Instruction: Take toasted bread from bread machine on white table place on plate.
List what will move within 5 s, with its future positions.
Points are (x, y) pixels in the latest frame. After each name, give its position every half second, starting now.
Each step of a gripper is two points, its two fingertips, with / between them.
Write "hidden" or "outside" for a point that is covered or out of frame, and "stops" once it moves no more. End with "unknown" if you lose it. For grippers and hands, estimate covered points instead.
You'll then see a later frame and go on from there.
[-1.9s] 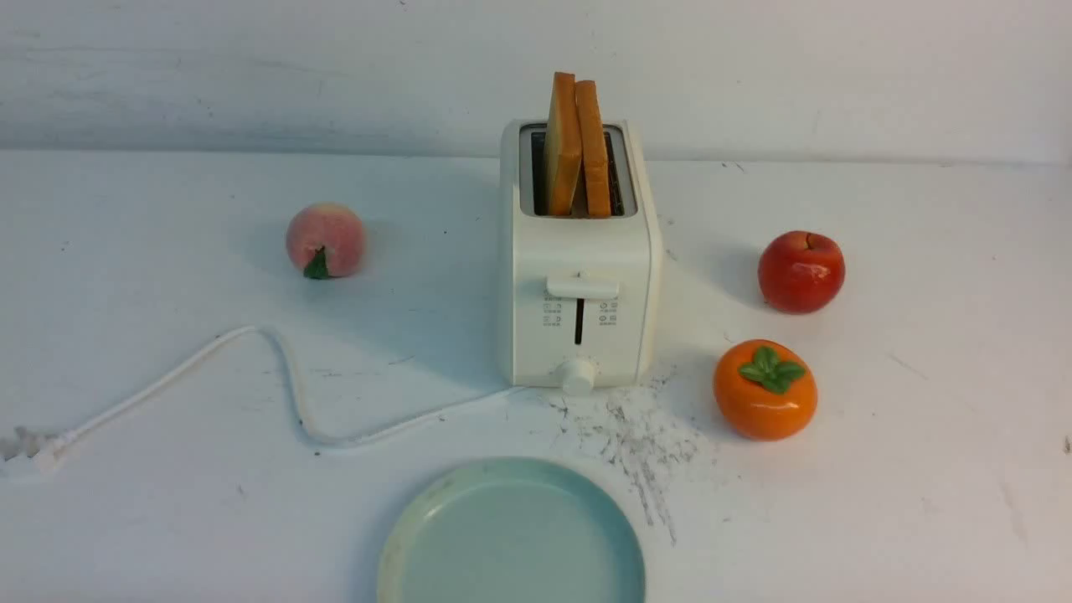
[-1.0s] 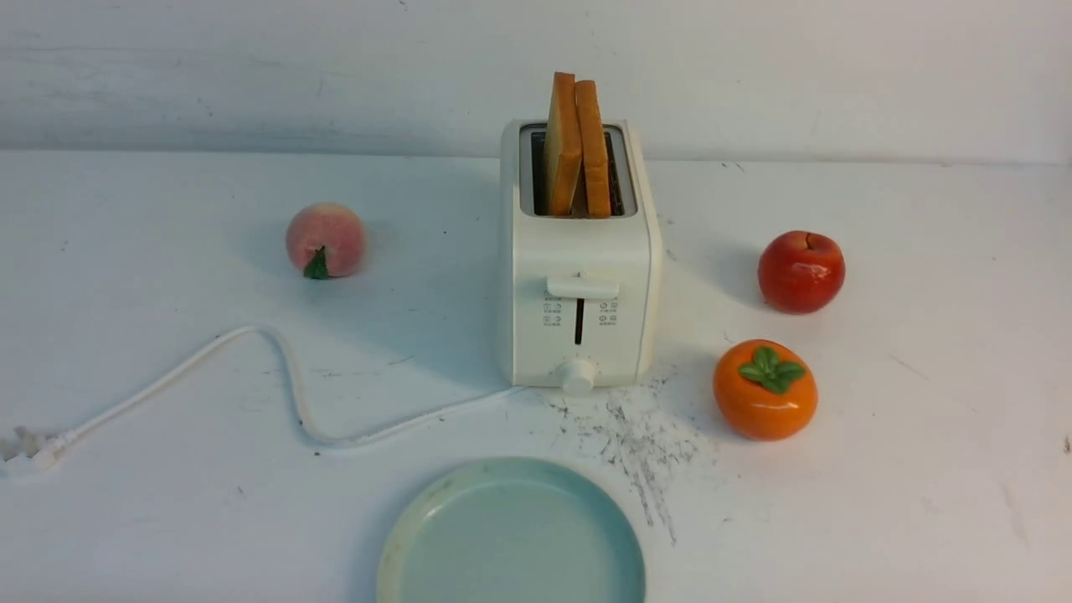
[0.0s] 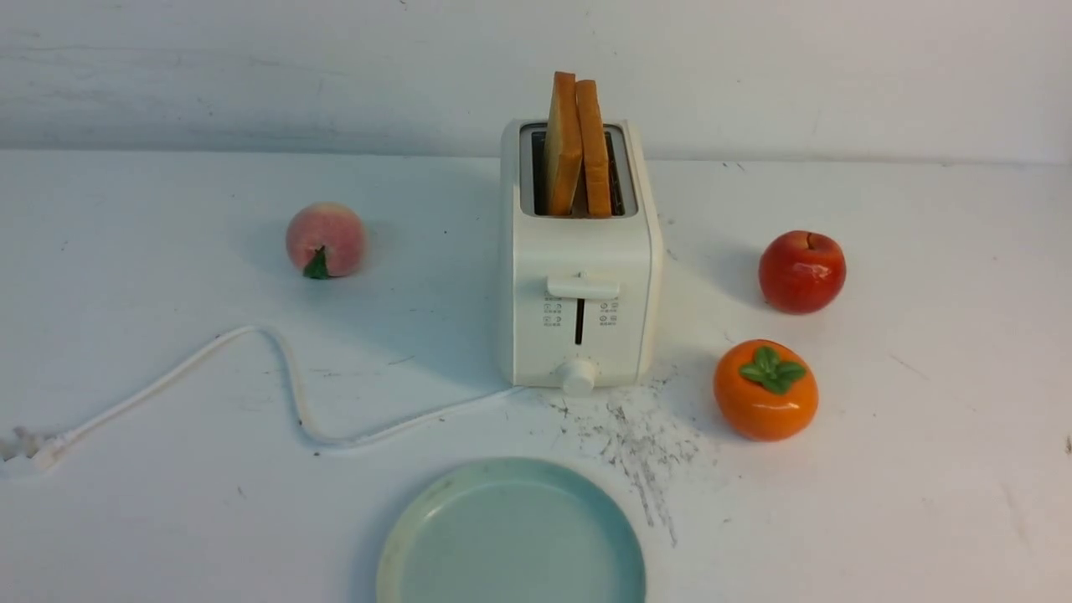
toast slice: (563, 152) (563, 152) (563, 152) (563, 152) (563, 152) (558, 152) (553, 151) (546, 149) (494, 117) (495, 261) (549, 510)
robot's left gripper: outside (99, 321)/(99, 321) (436, 237)/(436, 237) (547, 168)/(547, 168) (544, 173)/(593, 180) (540, 169)/(584, 179) (524, 154)/(565, 168) (535, 154)/(547, 157) outside (436, 259)/(453, 257) (495, 510)/(508, 508)
robot's right gripper: outside outside (1066, 463)/(1069, 463) (1065, 449)/(1070, 449) (1066, 415)/(1070, 415) (1066, 414)/outside (1064, 413)/outside (1063, 413)/outside (1061, 423)/outside (1053, 427)/(1070, 428) (1051, 431)/(1070, 432)

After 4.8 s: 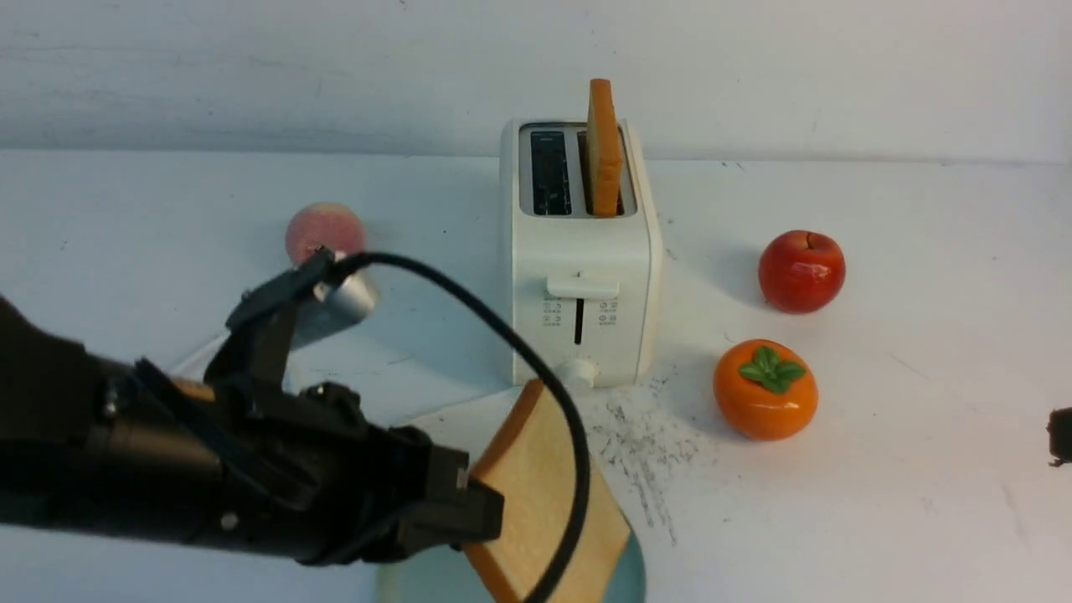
toast slice: (544, 508) (556, 513) (550, 513) (532, 550) (528, 559) stops
toast slice: (603, 154) (603, 154) (603, 154) (603, 154) (603, 154) (604, 154) (605, 154) (715, 68) (732, 137) (568, 472) (530, 488)
robot's left gripper: (478, 518)/(492, 517) (514, 510)/(526, 508) (490, 531)/(503, 530) (433, 568)/(494, 591) (342, 518)/(371, 522) (103, 440)/(103, 440) (18, 507)/(18, 507) (9, 521)/(9, 521) stops
robot's right gripper: (1052, 430)/(1070, 431) (1051, 433)/(1070, 434) (1049, 441)/(1070, 442) (1041, 440)/(1064, 442) (1032, 359)/(1055, 361) (724, 194)/(748, 193) (586, 133)/(641, 140) (650, 113)/(660, 112) (882, 27)/(896, 26) (620, 431)/(629, 431) (545, 462)/(556, 464)

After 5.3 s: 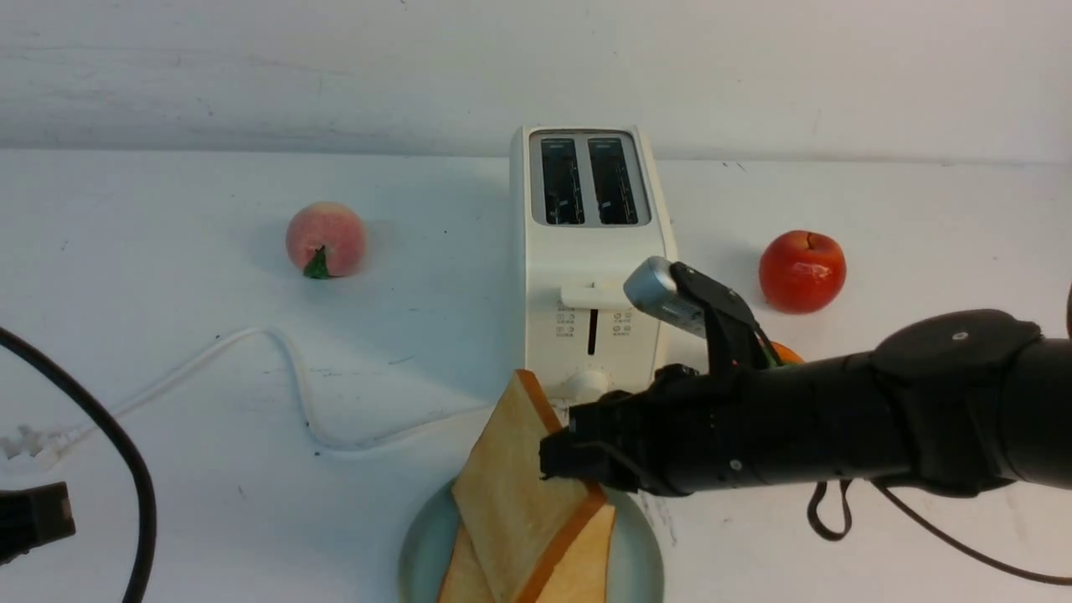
toast slice: (528, 497) (545, 506) (572, 520) stops
robot's left gripper: (17, 521)/(17, 521) (15, 523)/(17, 523) (13, 525)/(17, 524) (7, 520)/(10, 519) (64, 429)/(66, 428) (107, 331)/(110, 330) outside outside (5, 556)/(14, 556) outside outside
robot's right gripper: (542, 462)/(558, 464) (542, 518)/(580, 509) outside/(695, 588) (741, 540)/(762, 522) outside outside outside stops

